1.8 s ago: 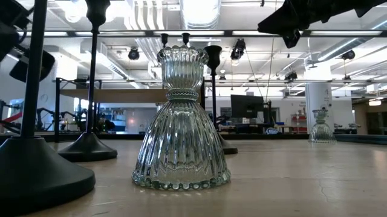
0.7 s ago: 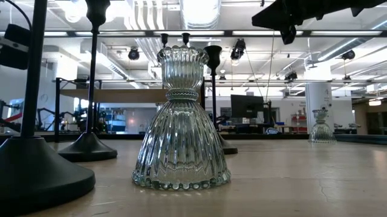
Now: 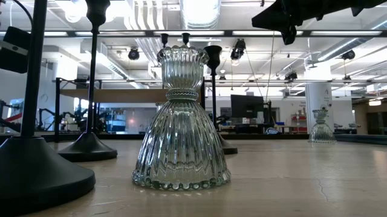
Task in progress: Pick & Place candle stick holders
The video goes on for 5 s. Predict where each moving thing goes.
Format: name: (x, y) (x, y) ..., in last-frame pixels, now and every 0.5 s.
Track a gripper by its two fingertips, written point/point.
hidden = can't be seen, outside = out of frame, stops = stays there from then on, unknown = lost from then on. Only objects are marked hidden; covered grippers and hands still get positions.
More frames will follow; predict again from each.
black metal candlestick holder: hidden hidden hidden hidden hidden (18, 78) (73, 43) (102, 39) (122, 47) (141, 54) (141, 57)
robot's left gripper: outside outside outside outside outside (35, 30)/(32, 28) (93, 2)/(93, 1) outside (131, 26)/(132, 26) (143, 40)/(144, 40) (137, 45)/(137, 44)
robot's right gripper: (252, 22)/(252, 25) (252, 22)/(252, 25) (252, 21)/(252, 24) (255, 30)/(256, 31) (260, 35)/(262, 36) stops

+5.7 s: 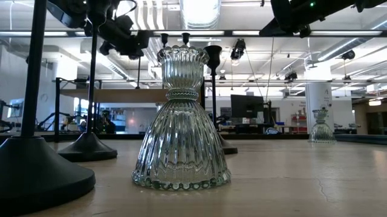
black metal candlestick holder: (140, 63) (118, 65) (133, 66) (138, 65) (142, 65) stops
robot's left gripper: (139, 53)/(140, 53) (118, 53)/(119, 53) (135, 58)/(135, 58) (139, 56)/(140, 55) (144, 56)/(144, 56) (145, 56)/(145, 56) (145, 57)/(146, 57) (145, 59)/(146, 59) (142, 59)/(144, 59) (128, 49)/(133, 49) (129, 40)/(130, 36)

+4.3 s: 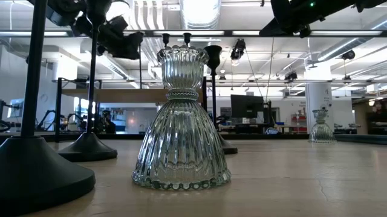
robot's left gripper: (133, 56)/(137, 55) (128, 50)/(132, 49) (112, 20)/(108, 12) outside outside outside outside outside outside outside outside

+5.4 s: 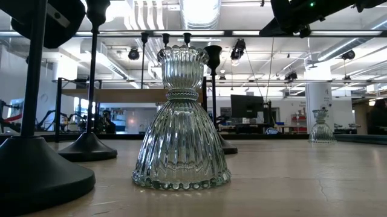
black metal candlestick holder: (32, 93) (31, 93) (29, 93) (25, 93) (20, 92) (14, 92) hidden hidden (98, 2) (112, 30) (114, 49)
robot's left gripper: outside outside outside outside outside outside outside outside outside (117, 25)/(117, 25) (113, 44)/(114, 44)

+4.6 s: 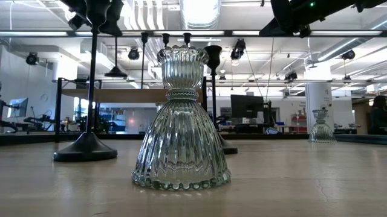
black metal candlestick holder: (116, 40) (114, 52) (119, 58) (118, 62) (117, 65) stops
robot's left gripper: (117, 32)/(118, 32) (114, 46)/(115, 46) (119, 52)/(120, 52) (117, 58)/(117, 58) (117, 61)/(118, 61) (117, 61)/(119, 61) (118, 60)/(123, 59) (111, 56)/(119, 56) (97, 45)/(103, 42) (113, 39)/(114, 32) (114, 33)/(115, 26)

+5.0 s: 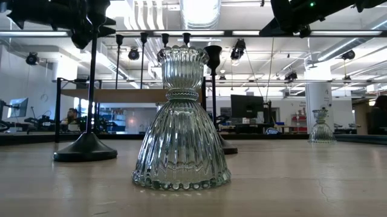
black metal candlestick holder: (92, 81) (92, 81) (92, 81) (92, 81) (92, 81) (92, 81) (92, 81) (92, 81) (92, 81) (92, 81) (101, 65)
robot's left gripper: (114, 33)/(115, 26) (115, 24)/(113, 15) (92, 32)/(87, 24) (76, 32)/(69, 21) (96, 33)/(88, 22) (83, 41)/(70, 32) (65, 43)/(44, 33) (85, 42)/(66, 32) (100, 44)/(84, 35) (105, 41)/(94, 33) (108, 41)/(107, 40)
robot's right gripper: (260, 35)/(261, 35) (260, 35)/(261, 35) (259, 35)/(260, 36) (265, 38)/(266, 39) (265, 42)/(266, 43) (267, 45)/(268, 47) stops

